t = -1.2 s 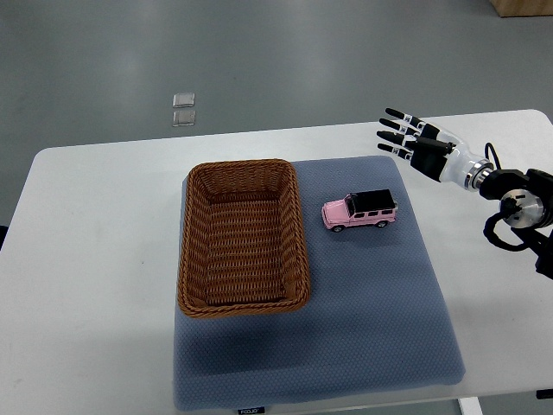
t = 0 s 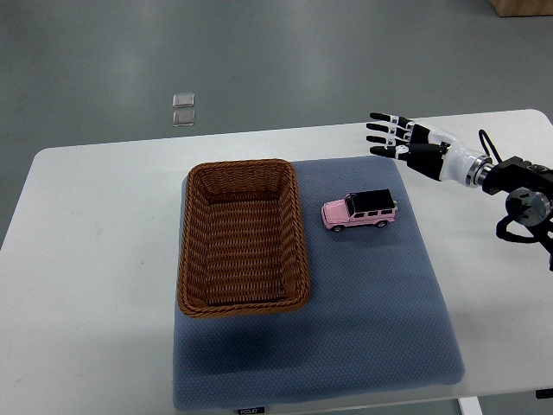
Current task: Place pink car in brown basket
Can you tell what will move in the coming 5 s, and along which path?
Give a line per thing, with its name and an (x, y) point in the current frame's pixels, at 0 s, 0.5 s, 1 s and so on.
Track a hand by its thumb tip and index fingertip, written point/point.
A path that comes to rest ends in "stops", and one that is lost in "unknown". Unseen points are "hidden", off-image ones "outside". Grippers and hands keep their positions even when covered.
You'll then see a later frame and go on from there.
pink toy car: (359, 210) (359, 210) (359, 210) (359, 210) (359, 210) (360, 211) (357, 206) (351, 172) (282, 187) (231, 208) (231, 225)
white and black robot hand: (394, 150)/(371, 115) (385, 173)/(358, 133) (376, 195)/(346, 151) (366, 218)/(334, 169) (372, 226)/(336, 179) (371, 226)/(343, 197) (368, 220)/(340, 192) (363, 187)/(334, 158) (299, 199)/(266, 171) (252, 217)/(216, 189) (264, 193)/(233, 159)

